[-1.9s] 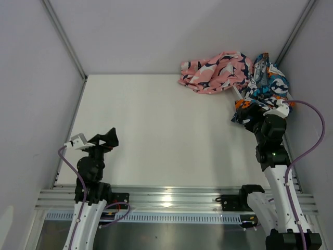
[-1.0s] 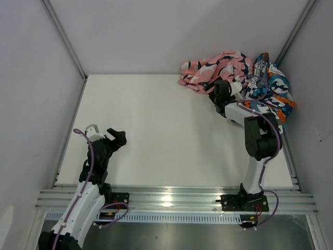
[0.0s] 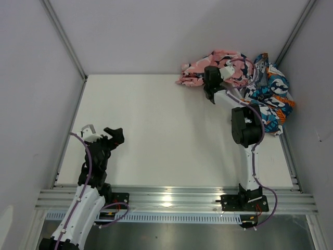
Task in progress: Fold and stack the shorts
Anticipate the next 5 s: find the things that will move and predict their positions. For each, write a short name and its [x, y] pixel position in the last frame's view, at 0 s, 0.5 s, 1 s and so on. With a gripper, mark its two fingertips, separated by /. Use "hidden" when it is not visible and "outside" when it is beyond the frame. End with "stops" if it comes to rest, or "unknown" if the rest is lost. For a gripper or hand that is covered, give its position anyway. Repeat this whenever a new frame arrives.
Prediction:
pink shark-print shorts: [219, 70] [201, 87] [184, 104] [166, 135] [174, 152] [177, 150] [177, 148] [177, 148] [176, 148] [181, 148] [187, 143]
robot's left gripper: [107, 136]/[120, 129] [106, 138]/[120, 130] [103, 139]/[117, 130] [103, 139]/[117, 131] [101, 140]/[115, 131] [107, 139]/[120, 132] [128, 137]/[142, 134] [132, 135]/[146, 133] [131, 135]/[146, 133] [132, 135]/[146, 133] [141, 133]/[156, 133]
robot's right gripper: [210, 76]/[210, 76] [200, 33]/[200, 33] [186, 67]/[186, 67] [174, 108]/[174, 108] [148, 95]/[166, 99] [182, 108]/[194, 110] [194, 140]/[203, 140] [203, 153]/[213, 152] [207, 155]/[216, 154] [219, 140]/[219, 140] [205, 113]/[205, 113]

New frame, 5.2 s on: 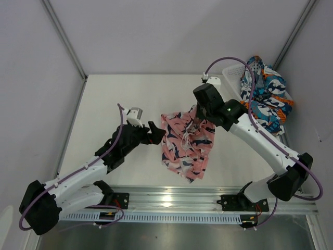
pink shark-print shorts: [188, 142] [188, 142] [188, 142] [188, 142] [188, 140] [182, 138] [178, 142] [177, 137] [174, 133] stops
robot's left gripper: [150, 128]/[165, 130] [176, 145]/[191, 147] [182, 150]/[197, 150] [189, 149]/[195, 148] [176, 130]/[176, 130] [146, 117]/[146, 117] [127, 126]/[127, 126] [138, 108]/[138, 108] [121, 103]/[135, 98] [115, 100]/[130, 94] [107, 110]/[120, 101]
robot's right gripper: [201, 111]/[201, 111] [197, 111]/[197, 111] [196, 111]/[196, 111] [195, 112]/[195, 112] [208, 103]/[208, 103] [214, 92]/[214, 92] [226, 103]/[226, 103] [202, 92]/[202, 92] [183, 64]/[198, 67] [166, 112]/[176, 110] [132, 161]/[142, 154]

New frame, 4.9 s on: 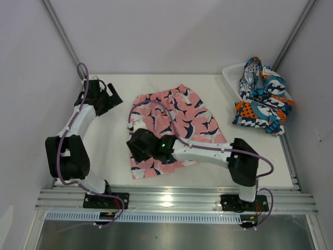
pink shark-print shorts: [173, 133] [173, 133] [173, 133] [179, 130] [180, 132] [180, 133] [180, 134] [168, 137] [150, 135] [150, 111] [149, 89]
robot's left gripper: [108, 110]/[122, 102] [103, 111]/[115, 101] [104, 110]/[116, 100] [115, 113]/[127, 104] [126, 115]/[137, 107] [134, 112]/[143, 106] [140, 111]/[140, 111] [119, 110]/[119, 110] [105, 99]/[105, 99] [108, 81]/[108, 81] [91, 62]/[91, 62]
robot's right gripper: [135, 157]/[145, 151] [129, 172]/[138, 166] [134, 173]/[138, 170] [153, 173]/[153, 173] [154, 178]/[154, 178] [152, 180]/[152, 180] [151, 180]/[151, 180] [132, 190]/[132, 190] [128, 174]/[128, 174] [176, 107]/[176, 107] [193, 70]/[193, 70]

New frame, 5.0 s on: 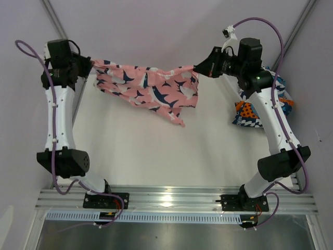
pink shark-print shorts: [151, 88] [124, 96] [134, 98] [158, 46] [155, 86] [152, 117] [149, 126] [150, 122] [152, 115] [146, 110] [135, 122]
robot's left gripper: [93, 62]/[93, 62] [71, 62]/[71, 62] [87, 46]/[87, 46] [95, 12]/[95, 12] [110, 90]/[110, 90] [103, 124]/[103, 124] [98, 144]/[98, 144] [100, 143]/[100, 143] [100, 134]/[100, 134] [93, 120]/[93, 120] [80, 118]/[80, 118]
robot's right gripper: [194, 69]/[194, 69] [190, 88]/[190, 88] [194, 53]/[194, 53] [216, 15]/[216, 15] [174, 98]/[174, 98] [172, 149]/[172, 149] [178, 165]/[178, 165] [186, 118]/[186, 118] [179, 92]/[179, 92] [176, 102]/[176, 102] [152, 178]/[152, 177]

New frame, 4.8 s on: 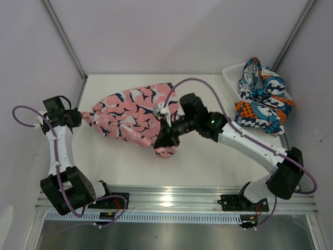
pink shark-print shorts: [136, 116] [132, 136] [132, 136] [132, 136] [133, 135] [134, 131] [138, 122] [140, 113] [141, 108] [140, 103] [140, 102]
robot's left gripper: [80, 116]/[80, 116] [81, 123]/[81, 123] [81, 123]/[81, 123] [81, 125]/[81, 125] [81, 125]/[81, 125] [81, 126]/[81, 126] [82, 127]/[82, 127] [85, 124]/[85, 124] [82, 118]/[82, 118] [87, 112]/[87, 112] [88, 113]/[88, 113]
robot's right gripper: [153, 147]/[153, 147] [156, 201]/[158, 187] [143, 201]/[146, 189] [131, 204]/[135, 192] [132, 204]/[135, 195] [145, 191]/[145, 191] [157, 146]/[157, 146] [168, 91]/[168, 91] [158, 75]/[158, 75] [162, 69]/[162, 69] [161, 73]/[161, 73]

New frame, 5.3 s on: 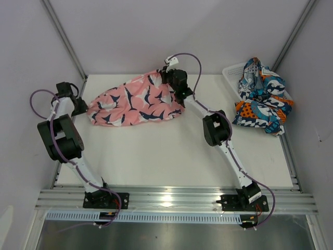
robot's left gripper: [87, 109]/[87, 109] [89, 108]/[86, 92] [89, 105]/[92, 89] [104, 117]/[113, 104] [109, 120]/[121, 109] [109, 118]/[121, 107] [109, 118]/[121, 107] [108, 118]/[120, 107] [101, 117]/[113, 105] [100, 117]/[112, 106] [102, 120]/[114, 108]
robot's right gripper: [161, 71]/[161, 71] [159, 66]/[170, 62] [166, 66]/[179, 64] [177, 96]/[184, 98] [174, 102]/[182, 105] [173, 100]/[181, 102] [178, 99]/[178, 99] [183, 100]/[183, 100] [181, 103]/[190, 104] [178, 102]/[187, 103] [185, 110]/[185, 110]

